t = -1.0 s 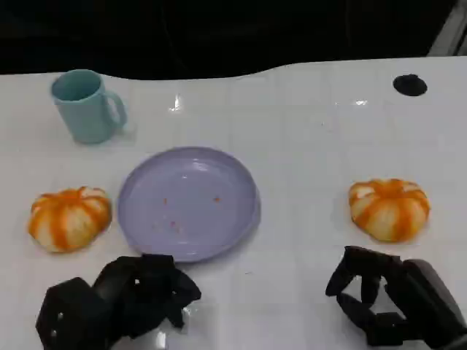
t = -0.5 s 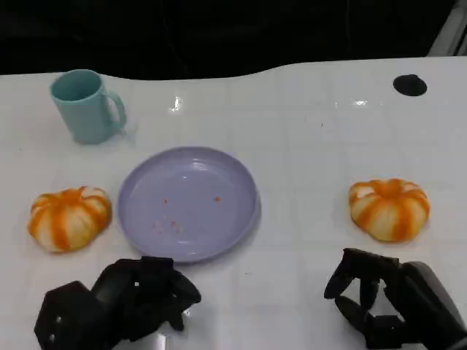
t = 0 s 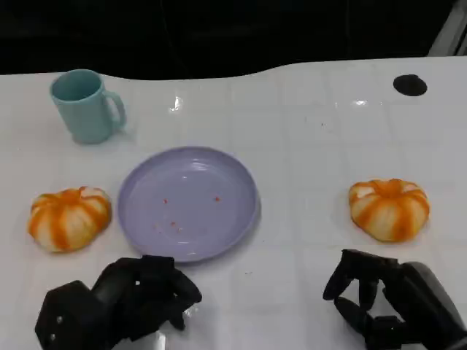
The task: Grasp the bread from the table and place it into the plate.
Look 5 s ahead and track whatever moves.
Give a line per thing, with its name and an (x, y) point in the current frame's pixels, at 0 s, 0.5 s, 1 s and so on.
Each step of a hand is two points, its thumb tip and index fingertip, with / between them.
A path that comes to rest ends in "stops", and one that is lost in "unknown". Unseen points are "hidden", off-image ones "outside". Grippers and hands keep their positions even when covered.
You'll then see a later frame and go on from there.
orange striped bread roll: (389, 209) (389, 209) (389, 209) (389, 209) (389, 209) (388, 208) (387, 203) (375, 195) (319, 184) (262, 185) (232, 194)
left robot hand: (182, 329)/(201, 298) (182, 329)/(201, 298) (182, 329)/(201, 298) (183, 328)/(202, 298) (185, 329)/(204, 299) (186, 330)/(205, 300) (187, 331)/(206, 301) (188, 332)/(207, 303) stops
right robot hand: (336, 298)/(324, 298) (338, 282)/(321, 256) (349, 260)/(334, 203) (363, 242)/(345, 167) (375, 237)/(350, 165) (384, 237)/(358, 180) (383, 231)/(362, 187) (366, 221)/(352, 186) (312, 216)/(299, 178) (259, 220)/(243, 181) (233, 225)/(211, 179)

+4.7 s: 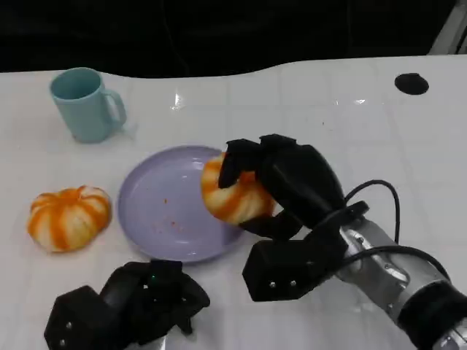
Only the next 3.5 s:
orange striped bread roll: (239, 189) (227, 198) (215, 207) (207, 212) stops
right robot hand: (239, 225)/(220, 186) (229, 225)/(206, 174) (220, 225)/(191, 162) (227, 232)/(195, 159) (274, 248)/(247, 186) (329, 264)/(309, 243) (348, 287)/(330, 288) (346, 297)/(329, 298)

